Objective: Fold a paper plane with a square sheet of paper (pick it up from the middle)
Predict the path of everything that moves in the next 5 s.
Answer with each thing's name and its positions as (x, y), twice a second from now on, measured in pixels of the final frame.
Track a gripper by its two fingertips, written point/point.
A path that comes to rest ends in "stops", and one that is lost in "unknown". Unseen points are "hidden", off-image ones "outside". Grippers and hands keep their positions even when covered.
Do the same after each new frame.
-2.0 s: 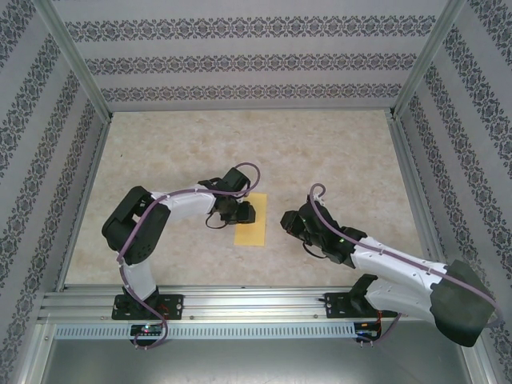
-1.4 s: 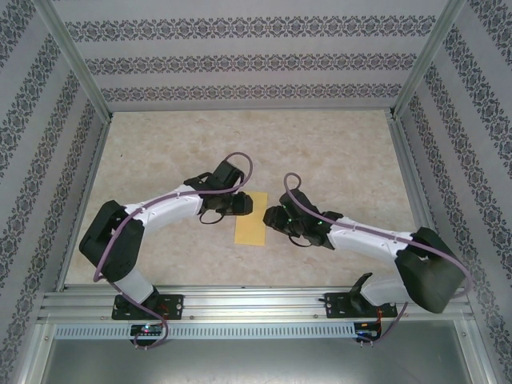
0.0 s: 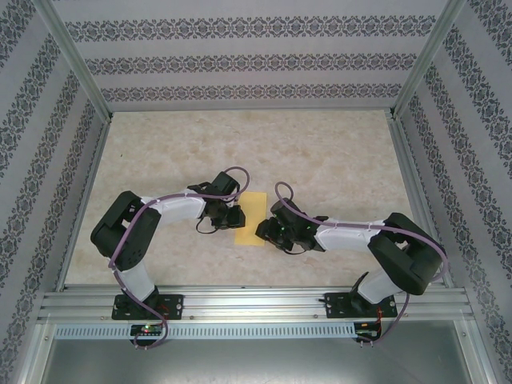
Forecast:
robot's left gripper: (237, 226)/(241, 225) (237, 226)/(241, 225) (237, 226)/(241, 225) (234, 226)/(241, 226) (235, 235)/(249, 242) (242, 234)/(254, 246) (246, 233)/(246, 234) (245, 229)/(246, 229) (243, 231)/(244, 231) (239, 230)/(240, 230) (238, 228)/(238, 228)
robot's right gripper: (258, 234)/(267, 240) (252, 233)/(261, 239) (255, 219)/(263, 225) (253, 223)/(255, 225) (251, 219)/(252, 221) (250, 218)/(252, 220) (251, 220)/(255, 223) (259, 205)/(265, 208) (249, 200)/(251, 201) (251, 207)/(253, 207) (252, 207)/(254, 208)

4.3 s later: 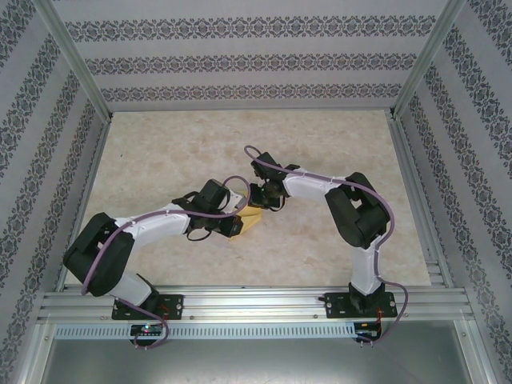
robot's right gripper: (251, 205)/(253, 206) (252, 207)/(254, 208) (252, 207)/(254, 207) (252, 207)/(254, 207) (252, 207)/(254, 207) (252, 207)/(254, 207) (252, 207)/(254, 207) (252, 207)/(254, 207) (252, 207)/(254, 207) (252, 207)/(254, 207) (258, 197)/(262, 198)

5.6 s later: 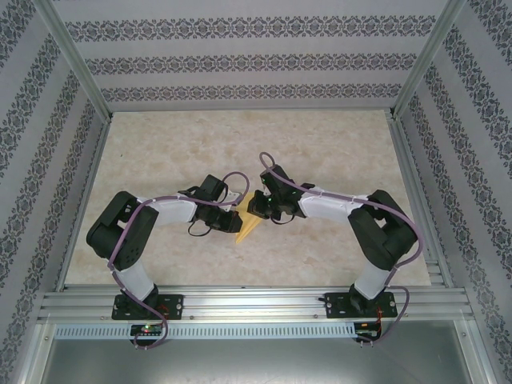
robot's left gripper: (239, 229)/(241, 229) (239, 229)/(241, 229) (241, 229)/(242, 229) (241, 229)/(242, 229) (241, 229)/(242, 229) (241, 229)/(242, 229) (241, 228)/(242, 229) (240, 227)/(243, 228) (235, 218)/(240, 218) (245, 228)/(247, 228) (244, 234)/(246, 233)
robot's right gripper: (249, 211)/(250, 212) (251, 219)/(252, 220) (252, 220)/(253, 221) (254, 220)/(255, 220) (255, 218)/(257, 219) (257, 217)/(259, 218) (249, 216)/(251, 217) stops

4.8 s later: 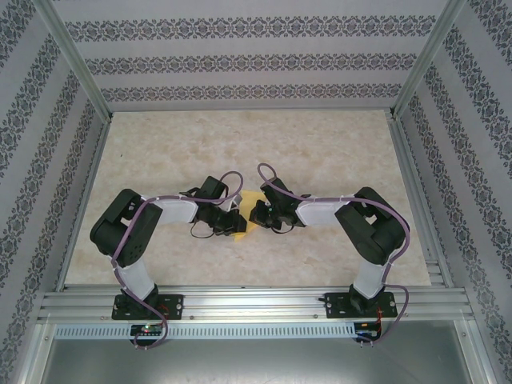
robot's left gripper: (245, 232)/(247, 232) (243, 235)/(245, 235) (240, 241)/(242, 240) (236, 246)/(239, 246) (234, 231)/(237, 230) (237, 239)/(239, 238) stops
robot's right gripper: (251, 221)/(252, 221) (251, 221)/(252, 221) (250, 222)/(251, 222) (250, 222)/(251, 222) (250, 222)/(251, 222) (250, 221)/(252, 222) (244, 226)/(245, 226) (245, 226)/(246, 226) (255, 215)/(257, 216) (264, 205)/(267, 207) (247, 220)/(249, 221)

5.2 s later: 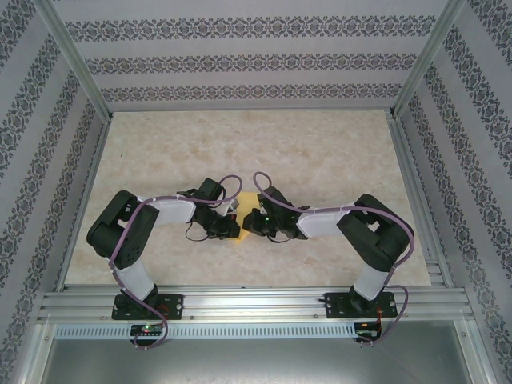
robot's left gripper: (239, 239)/(239, 239) (239, 239)/(239, 239) (239, 239)/(239, 239) (239, 239)/(239, 239) (237, 238)/(240, 238) (228, 226)/(234, 225) (234, 225)/(236, 225) (232, 229)/(232, 229) stops
robot's right gripper: (243, 226)/(245, 227) (242, 232)/(244, 233) (244, 231)/(246, 232) (257, 216)/(259, 217) (265, 203)/(271, 206) (261, 214)/(270, 219) (257, 218)/(266, 223) (254, 215)/(263, 221) (251, 213)/(260, 218) (253, 213)/(262, 219) (250, 211)/(258, 217)

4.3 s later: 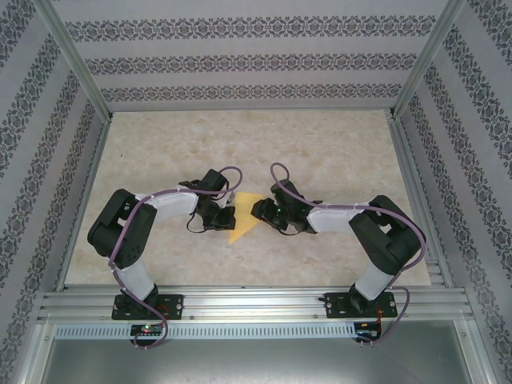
robot's left gripper: (232, 229)/(232, 229) (232, 229)/(232, 229) (232, 229)/(233, 229) (225, 225)/(234, 225) (230, 232)/(240, 236) (228, 231)/(238, 236) (230, 231)/(235, 233) (229, 228)/(235, 232) (229, 229)/(236, 233) (229, 229)/(235, 232) (232, 229)/(233, 230)
robot's right gripper: (253, 213)/(263, 219) (251, 212)/(259, 218) (245, 214)/(252, 218) stops

